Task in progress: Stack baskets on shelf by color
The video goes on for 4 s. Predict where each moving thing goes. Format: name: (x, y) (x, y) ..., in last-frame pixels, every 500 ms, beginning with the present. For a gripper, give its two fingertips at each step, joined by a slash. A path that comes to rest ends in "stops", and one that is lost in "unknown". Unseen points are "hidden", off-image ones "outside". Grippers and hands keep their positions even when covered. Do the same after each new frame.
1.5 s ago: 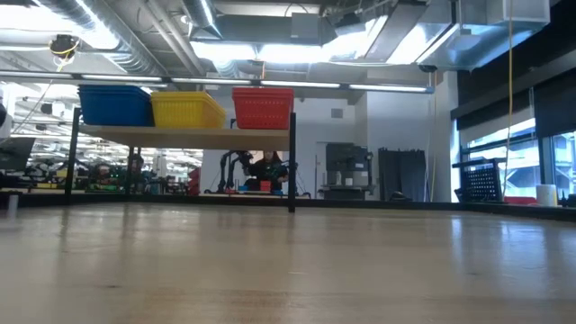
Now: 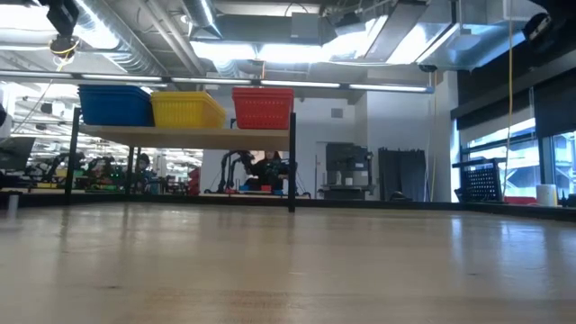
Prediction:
left gripper: outside (137, 6)/(131, 3) (151, 36)/(146, 32) (147, 53)/(142, 49) (141, 51)/(136, 47) stops

